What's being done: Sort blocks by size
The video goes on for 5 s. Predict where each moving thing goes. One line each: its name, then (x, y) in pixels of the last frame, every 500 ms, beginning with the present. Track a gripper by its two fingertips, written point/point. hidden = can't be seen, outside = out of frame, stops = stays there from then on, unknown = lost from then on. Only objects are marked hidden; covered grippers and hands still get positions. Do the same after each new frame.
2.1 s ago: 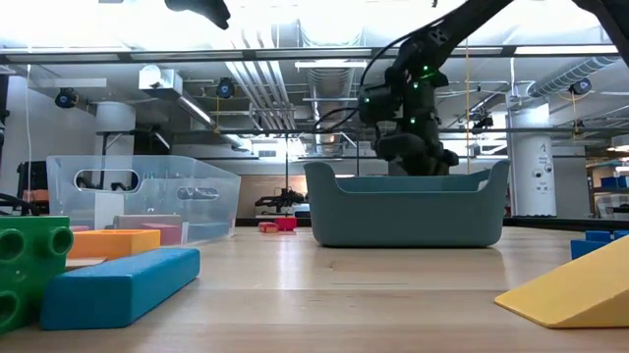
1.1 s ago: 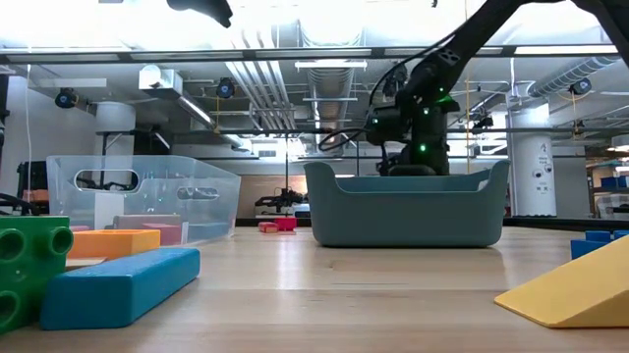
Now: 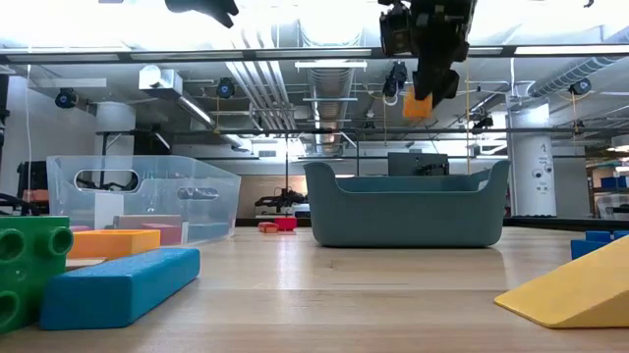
pink block: (59, 239) (59, 239) (59, 239) (59, 239) (59, 239) (59, 239) hidden hidden (125, 85) (167, 178) (177, 227)
left gripper: (230, 27)/(237, 14) outside outside outside (39, 178)/(99, 156) (27, 241)/(85, 228) (27, 253)/(68, 252) (66, 146)/(95, 157) (125, 78)/(154, 90) (184, 112)/(203, 107) (214, 58)/(229, 44)
right gripper: (421, 101)/(429, 110) (411, 106)/(418, 110) (398, 86)/(408, 102) (393, 77)/(413, 99) (398, 63)/(417, 94) (398, 64)/(417, 94) (397, 66)/(416, 95) (391, 66)/(409, 92) (384, 64)/(400, 89) (390, 68)/(409, 92) (462, 61)/(493, 67)

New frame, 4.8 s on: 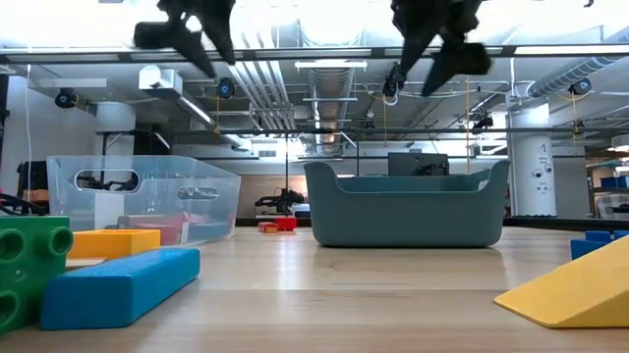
left gripper: (213, 77)/(233, 64) (215, 28)/(223, 14) (207, 15)/(214, 1) (205, 31)/(209, 15) (206, 29)/(211, 14) (207, 28)/(212, 13) (208, 28)/(213, 13) (209, 27)/(215, 12) (211, 24)/(217, 10) (216, 19)/(221, 5) (212, 23)/(218, 9)
right gripper: (401, 76)/(425, 96) (554, 38)/(595, 24) (627, 113)/(627, 108) (627, 181)/(627, 176) (627, 201)/(627, 201) (627, 230)/(627, 230) (627, 250)/(627, 250) (627, 215)/(627, 215) (598, 137)/(625, 135) (392, 101)/(424, 113) (433, 32)/(482, 64)

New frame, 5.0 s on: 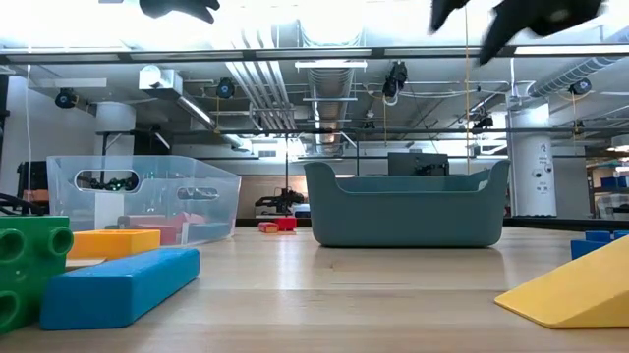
pink block: (179, 227) (179, 227) (179, 227) (179, 227) (179, 227) (179, 227) (179, 227) (173, 228) (163, 230) stops
blue studded brick: (605, 250) (605, 250) (605, 250) (605, 250) (605, 250) hidden (471, 170) (236, 134) (212, 206) stops
right gripper: (433, 32)/(482, 64) (587, 88)/(623, 88) (602, 227)/(627, 221) (568, 256)/(627, 247) (580, 264)/(627, 256) (589, 261)/(627, 251) (451, 177)/(483, 178) (210, 68)/(237, 94) (168, 69)/(197, 101) outside outside

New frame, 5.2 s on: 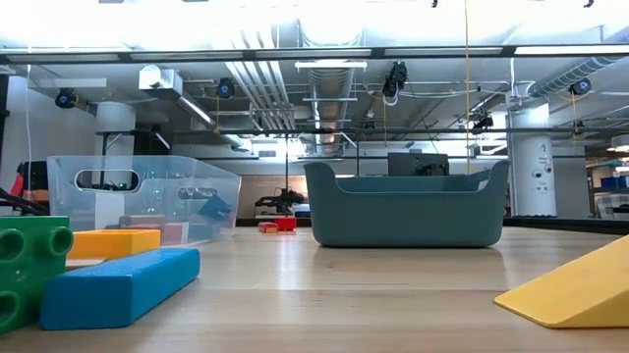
flat orange block: (112, 245) (112, 245) (112, 245) (106, 245) (100, 245) (102, 242) (158, 165) (295, 88) hidden hidden hidden
left gripper: outside (87, 178)/(150, 155) (77, 218)/(153, 201) (65, 251)/(143, 244) (69, 256)/(136, 257) (76, 252)/(133, 258) (133, 170)/(181, 175) (281, 95)/(316, 86) (327, 122)/(355, 106) (284, 62)/(310, 56) (241, 0)/(262, 9)
right gripper: outside (428, 0)/(442, 11) (428, 0)/(443, 12) (428, 0)/(443, 13) (428, 0)/(442, 13) (428, 0)/(443, 14) (429, 0)/(443, 16) (434, 0)/(451, 12) (438, 0)/(457, 7) (429, 18)/(449, 26) (402, 81)/(426, 90)

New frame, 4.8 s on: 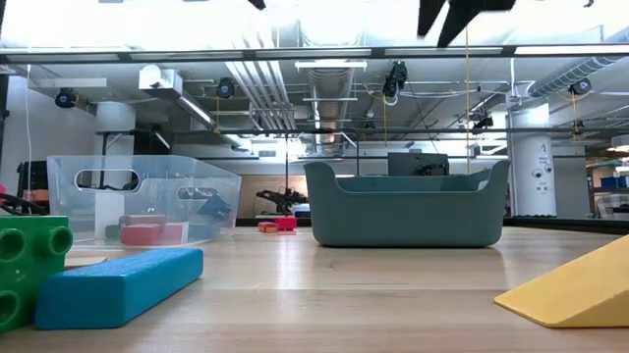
right gripper: (421, 36)/(440, 47) (374, 148)/(405, 155) (368, 201)/(404, 203) (372, 220)/(405, 222) (377, 229)/(403, 230) (383, 230)/(401, 230) (395, 194)/(409, 194) (381, 216)/(413, 218) (394, 223)/(421, 224) (401, 213)/(419, 213) (396, 168)/(414, 172)

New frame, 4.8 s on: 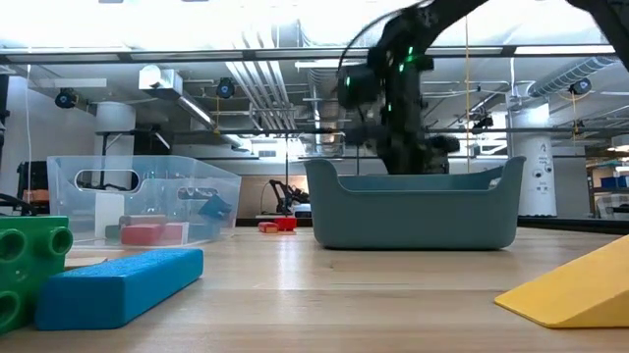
small red-orange block: (268, 227) (268, 227) (268, 227) (268, 227) (268, 227) (268, 227) (268, 227) (264, 227) (260, 227) (259, 215) (259, 199)
left gripper: outside outside (232, 23)/(245, 9) (279, 95)/(295, 84) (255, 169)/(276, 166) (254, 201)/(278, 199) (257, 217)/(283, 216) (254, 221)/(278, 222) (251, 225)/(272, 229) (253, 213)/(272, 218) (257, 195)/(273, 199)
right gripper: (398, 190)/(415, 190) (392, 134)/(412, 144) (432, 86)/(458, 94) (430, 30)/(447, 45) (433, 32)/(446, 43) (430, 40)/(445, 50) (428, 48)/(444, 59) (428, 51)/(444, 61) stops

